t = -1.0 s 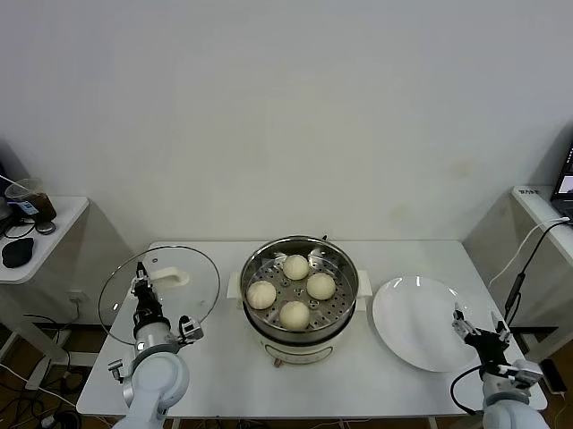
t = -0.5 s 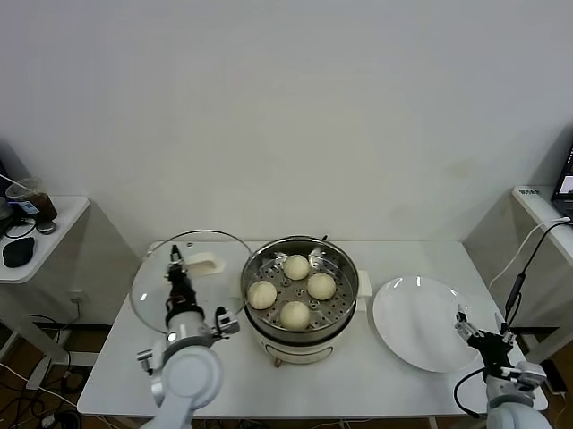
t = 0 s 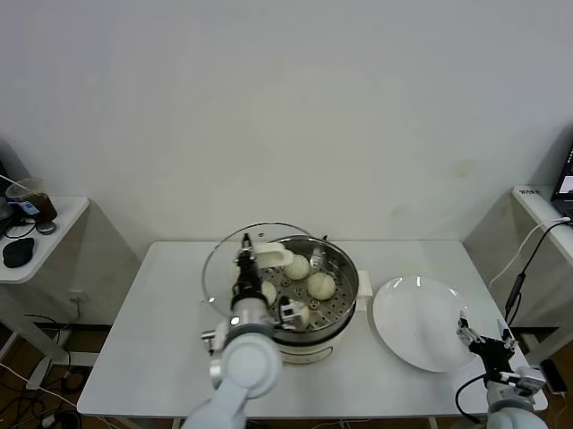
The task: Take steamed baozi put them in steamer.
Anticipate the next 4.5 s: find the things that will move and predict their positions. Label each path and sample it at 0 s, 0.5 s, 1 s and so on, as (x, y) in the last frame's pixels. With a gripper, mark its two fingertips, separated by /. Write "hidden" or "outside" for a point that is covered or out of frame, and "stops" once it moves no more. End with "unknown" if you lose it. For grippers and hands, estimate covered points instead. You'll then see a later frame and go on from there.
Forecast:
glass lid with white handle: (261, 271) (291, 273) (301, 277) (300, 280) stops
robot's left gripper: (244, 217)/(245, 220) (293, 217)/(294, 220) (292, 223)/(293, 226) (288, 226)/(289, 229) (290, 228)/(290, 231) (289, 230)/(289, 233) (288, 231)/(290, 244) (280, 231)/(289, 260) (205, 230)/(235, 256) (160, 277)/(202, 290)
robot's right gripper: (503, 308)/(466, 298) (508, 310)/(470, 300) (505, 309)/(467, 298) (503, 308)/(465, 298) (502, 309)/(465, 298) (501, 310)/(464, 299) (499, 310)/(462, 299) (500, 310)/(463, 299) (473, 305)/(436, 300) (448, 313)/(412, 311)

